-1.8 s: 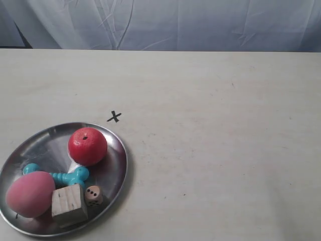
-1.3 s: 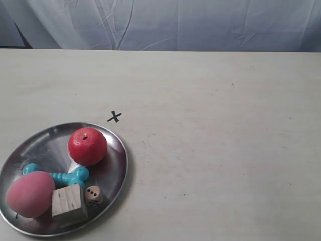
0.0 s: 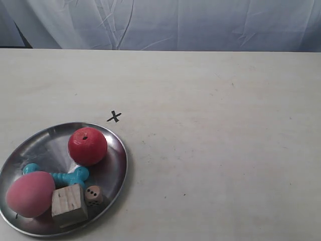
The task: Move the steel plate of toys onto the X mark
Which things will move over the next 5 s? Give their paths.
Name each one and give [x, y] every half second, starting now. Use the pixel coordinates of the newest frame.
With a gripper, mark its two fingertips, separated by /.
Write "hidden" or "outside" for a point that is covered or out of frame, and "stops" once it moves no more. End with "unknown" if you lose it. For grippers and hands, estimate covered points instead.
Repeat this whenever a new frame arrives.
round steel plate of toys: [63, 179] [63, 179] [63, 179] [63, 179] [63, 179] [65, 167] [68, 155] [69, 154] [70, 155] stops
robot's left gripper: outside outside outside outside/[3, 158] outside/[7, 159] [5, 177]/[14, 170] [12, 174]/[14, 173] [14, 176]/[16, 175] [14, 178]/[16, 176] [15, 181]/[17, 180] [15, 181]/[17, 180]
robot's right gripper: outside [265, 178]/[265, 178] [220, 164]/[220, 164] [200, 165]/[200, 165] [187, 166]/[204, 166] [187, 163]/[203, 163] [187, 162]/[203, 162] [182, 147]/[198, 147] [136, 129]/[151, 129] [124, 139]/[140, 137] [129, 134]/[136, 132]

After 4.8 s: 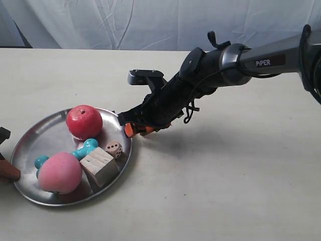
round steel plate of toys: [71, 157] [71, 157] [71, 157] [70, 158] [71, 159] [71, 157] [72, 154] [73, 148] [82, 137] [78, 121] [85, 121]
robot's left gripper: [15, 181]/[17, 180] [15, 181]/[17, 180] [15, 181]/[17, 180] [15, 182]/[17, 180] [17, 180]/[18, 178] [15, 175]/[17, 173] [17, 171]/[19, 170] [17, 165]/[18, 164] [32, 146]/[33, 144] [26, 130]/[28, 129] [51, 120]/[53, 119]
robot's right gripper: [128, 134]/[144, 131] [124, 133]/[138, 130] [127, 140]/[137, 138] [126, 144]/[130, 142] [125, 144]/[130, 142] [125, 146]/[131, 144] [127, 144]/[133, 142] [126, 140]/[132, 138] [137, 138]/[143, 136] [130, 124]/[135, 122] [145, 118]/[150, 117]

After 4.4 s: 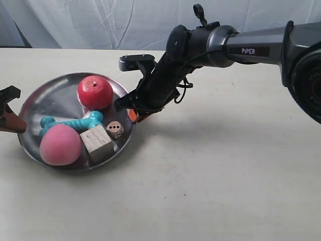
round steel plate of toys: [77, 122] [84, 121] [91, 121] [96, 121] [97, 121] [98, 123] [100, 122] stops
robot's left gripper: [25, 129]/[27, 128] [50, 121]/[52, 120] [51, 121]/[52, 120] [51, 122]/[52, 121] [50, 120]/[52, 119] [58, 118]/[59, 117] [51, 122]/[52, 121] [50, 119]/[54, 116] [47, 119]/[58, 114] [33, 98]/[34, 97] outside
robot's right gripper: [129, 122]/[135, 121] [145, 118]/[150, 117] [144, 122]/[149, 121] [145, 121]/[150, 120] [148, 128]/[153, 127] [138, 128]/[138, 128] [137, 127]/[137, 127] [137, 127]/[137, 127] [138, 120]/[138, 120] [154, 97]/[154, 97] [180, 73]/[180, 73]

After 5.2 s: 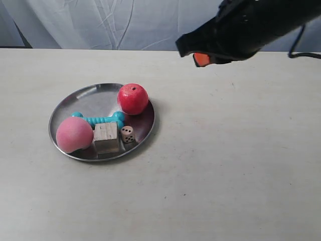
robot's left gripper: outside outside [33, 69]/[33, 70] [31, 74]/[31, 74] [31, 74]/[31, 74] [30, 71]/[30, 72] [29, 71]/[29, 71] outside outside outside outside
robot's right gripper: [198, 62]/[198, 62] [272, 124]/[273, 124] [296, 165]/[296, 165] outside outside [316, 181]/[316, 181] stops

